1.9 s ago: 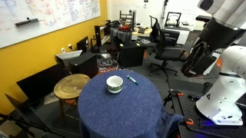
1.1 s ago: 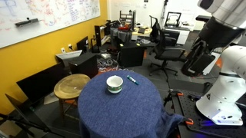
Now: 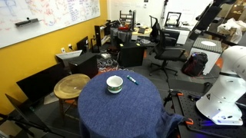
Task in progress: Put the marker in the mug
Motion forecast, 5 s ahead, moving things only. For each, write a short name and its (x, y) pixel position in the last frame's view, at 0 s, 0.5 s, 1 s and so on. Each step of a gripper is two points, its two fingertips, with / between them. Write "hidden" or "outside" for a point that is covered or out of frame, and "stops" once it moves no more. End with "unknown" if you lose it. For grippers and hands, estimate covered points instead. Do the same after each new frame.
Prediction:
gripper: (193, 32)/(191, 38) (193, 18)/(189, 22) (178, 15)/(173, 18) (165, 17)/(160, 18) (157, 23)/(152, 25) (154, 32)/(149, 34) (154, 38)/(149, 40) (153, 39)/(148, 42) (147, 49)/(141, 52) (145, 56)/(138, 59) (142, 61)/(135, 65)

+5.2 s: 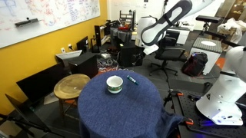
gripper: (140, 62)/(134, 66) (138, 66)/(131, 69) (135, 69)/(129, 72) (134, 71)/(127, 75) (132, 74)/(125, 78) (132, 76)/(126, 80) (133, 77)/(126, 80) (133, 78)/(127, 81) (132, 79)/(128, 81) (131, 80)/(129, 80) (130, 76)/(128, 77)

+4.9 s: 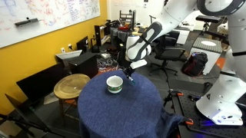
green and white marker: (131, 79) (131, 73) (128, 70) (125, 70) (121, 70) (117, 73) (114, 76) (112, 83) stops
gripper: (130, 77)/(128, 78) (129, 71)/(128, 72) (127, 67)/(125, 68) (122, 67)/(121, 69) (118, 67)/(116, 68) (114, 69)/(112, 70) (111, 70)/(110, 72) (113, 69)/(108, 74) (114, 68)/(107, 74) (115, 66)/(108, 72) (121, 59)/(114, 65)

